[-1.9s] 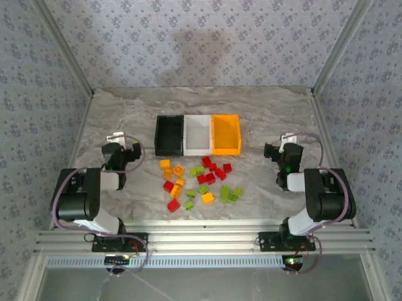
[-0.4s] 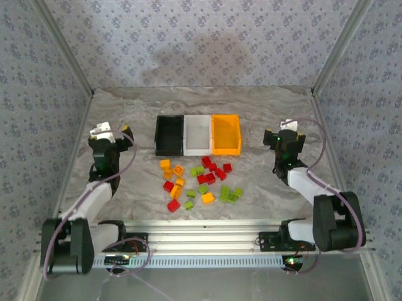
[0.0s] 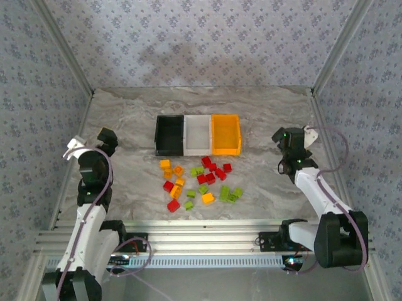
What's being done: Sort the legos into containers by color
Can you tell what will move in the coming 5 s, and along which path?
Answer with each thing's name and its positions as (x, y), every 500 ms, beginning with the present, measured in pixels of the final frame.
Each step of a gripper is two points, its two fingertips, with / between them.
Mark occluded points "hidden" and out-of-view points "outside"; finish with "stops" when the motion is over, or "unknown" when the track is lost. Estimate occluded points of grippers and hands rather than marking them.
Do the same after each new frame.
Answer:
small green lego brick: (238, 192) (238, 192) (238, 192) hidden hidden hidden hidden hidden (219, 134) stops
square red lego brick: (168, 186) (168, 186) (168, 186) (168, 186) (168, 186) (168, 186) (168, 186) (168, 186) (168, 186) (166, 189) (162, 192)
robot's left gripper: (91, 146)/(104, 129) (127, 144)/(140, 132) (134, 164)/(149, 155) (134, 166)/(149, 157) (135, 167)/(150, 157) (140, 161)/(155, 151) (144, 169)/(160, 160) (153, 176)/(170, 172) (159, 179)/(173, 180) (158, 184)/(171, 184) (160, 185)/(167, 185)
robot's right gripper: (282, 133)/(299, 148) (244, 161)/(263, 167) (236, 183)/(250, 189) (234, 186)/(245, 191) (237, 190)/(243, 193) (236, 160)/(243, 163) (220, 131)/(229, 133) (219, 132)/(235, 135) (225, 145)/(240, 148) (227, 142)/(242, 146) (229, 144)/(244, 148)

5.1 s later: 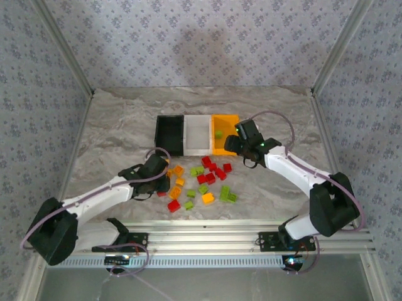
square red lego brick: (161, 192) (164, 156) (165, 134) stops
long red lego brick: (220, 174) (220, 174) (220, 174) (220, 174) (220, 174) (220, 174) hidden hidden (218, 164) (187, 145) (166, 138)
robot's left gripper: (159, 184)/(166, 184) (160, 149)/(167, 148) (159, 128)/(169, 126) (159, 123)/(181, 119) (159, 170)/(179, 169) (148, 180)/(167, 176) (143, 182)/(163, 177) (143, 184)/(163, 179) (143, 185)/(163, 180) (138, 187)/(159, 181) (140, 189)/(160, 184)
robot's right gripper: (229, 144)/(244, 148) (233, 144)/(247, 149) (235, 150)/(250, 155) (232, 162)/(248, 166) (227, 185)/(242, 186) (221, 178)/(232, 177) (217, 176)/(228, 174) (220, 175)/(227, 174) (223, 177)/(227, 175) (187, 150)/(191, 148) (162, 137)/(173, 134)

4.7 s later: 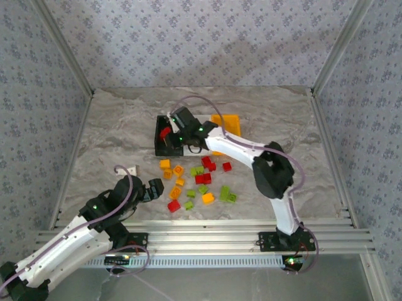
long red lego brick: (166, 132) (166, 142) (166, 144) (166, 144) (166, 144) hidden hidden (166, 144) hidden hidden hidden
long orange lego brick: (175, 193) (175, 193) (175, 193) hidden hidden hidden hidden hidden hidden (201, 140) (201, 140)
robot's left gripper: (139, 188)/(159, 183) (140, 190)/(161, 185) (161, 185)/(177, 186) (167, 189)/(179, 192) (172, 184)/(178, 186) (214, 139)/(219, 141) (224, 130)/(229, 131) (192, 126)/(198, 126) (193, 127)/(213, 126) (185, 155)/(206, 157) (151, 171)/(172, 168)
robot's right gripper: (169, 140)/(173, 139) (163, 133)/(176, 130) (198, 146)/(212, 145) (212, 147)/(227, 147) (219, 148)/(234, 149) (233, 162)/(247, 165) (240, 168)/(255, 171) (242, 166)/(257, 171) (241, 168)/(256, 173) (229, 173)/(245, 175) (220, 166)/(233, 165)

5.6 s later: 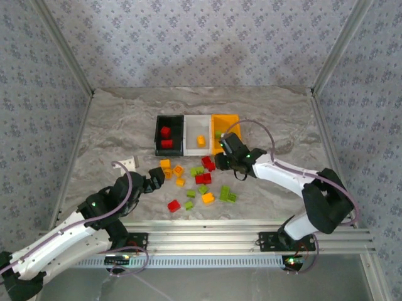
square red lego brick: (173, 206) (173, 206) (173, 206) hidden hidden hidden hidden hidden (177, 132) stops
robot's left gripper: (138, 174)/(159, 169) (136, 179)/(158, 173) (146, 187)/(167, 184) (163, 203)/(181, 206) (164, 205)/(179, 208) (167, 201)/(174, 203) (164, 142)/(170, 141) (165, 131)/(175, 129) (168, 129)/(189, 126) (154, 168)/(175, 165) (151, 173)/(172, 169)
robot's right gripper: (218, 160)/(225, 160) (168, 133)/(174, 131) (161, 125)/(174, 124) (186, 139)/(201, 138) (197, 147)/(212, 147) (204, 148)/(219, 148) (215, 153)/(230, 154) (220, 159)/(236, 160) (212, 171)/(227, 171) (200, 175)/(212, 174) (214, 177)/(221, 176)

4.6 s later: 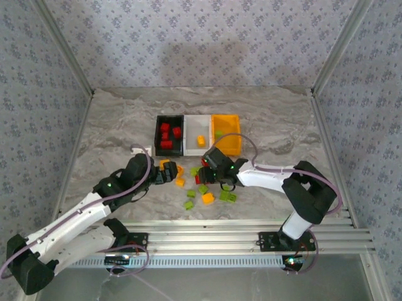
small orange lego brick: (180, 182) (180, 182) (180, 182) (180, 182) (180, 182) hidden hidden hidden hidden (195, 145) (195, 145)
robot's left gripper: (152, 169)/(173, 166) (150, 173)/(171, 169) (146, 178)/(167, 175) (146, 182)/(168, 179) (156, 188)/(175, 187) (174, 180)/(187, 182) (177, 179)/(185, 180) (182, 168)/(189, 169) (195, 133)/(201, 134) (194, 131)/(206, 132) (187, 134)/(209, 136)
robot's right gripper: (202, 176)/(213, 175) (215, 174)/(222, 174) (180, 142)/(186, 141) (164, 129)/(171, 129) (173, 131)/(186, 130) (199, 137)/(212, 137) (206, 137)/(220, 138) (215, 140)/(228, 142) (227, 152)/(241, 155) (230, 158)/(244, 161) (212, 180)/(226, 178)

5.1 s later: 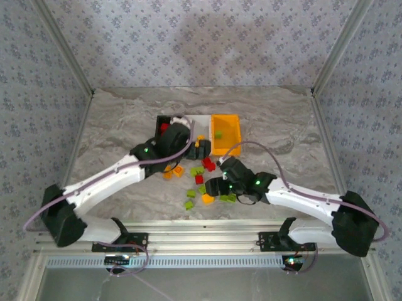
square orange lego brick: (208, 198) (208, 199) hidden hidden (194, 131) (194, 136) stops
robot's left gripper: (183, 142)/(206, 144) (155, 170)/(178, 169) (149, 172)/(172, 168) (145, 174)/(167, 171) (144, 177)/(167, 173) (143, 177)/(166, 173) (141, 180)/(163, 174) (139, 180)/(161, 175) (139, 181)/(160, 175) (139, 181)/(161, 175) (144, 178)/(166, 174)
robot's right gripper: (208, 186)/(223, 183) (200, 195)/(214, 189) (204, 198)/(213, 194) (196, 160)/(205, 158) (191, 129)/(200, 129) (189, 135)/(205, 134) (171, 167)/(186, 162) (170, 169)/(184, 163) (173, 170)/(180, 166) (178, 162)/(185, 159) (189, 128)/(197, 127)

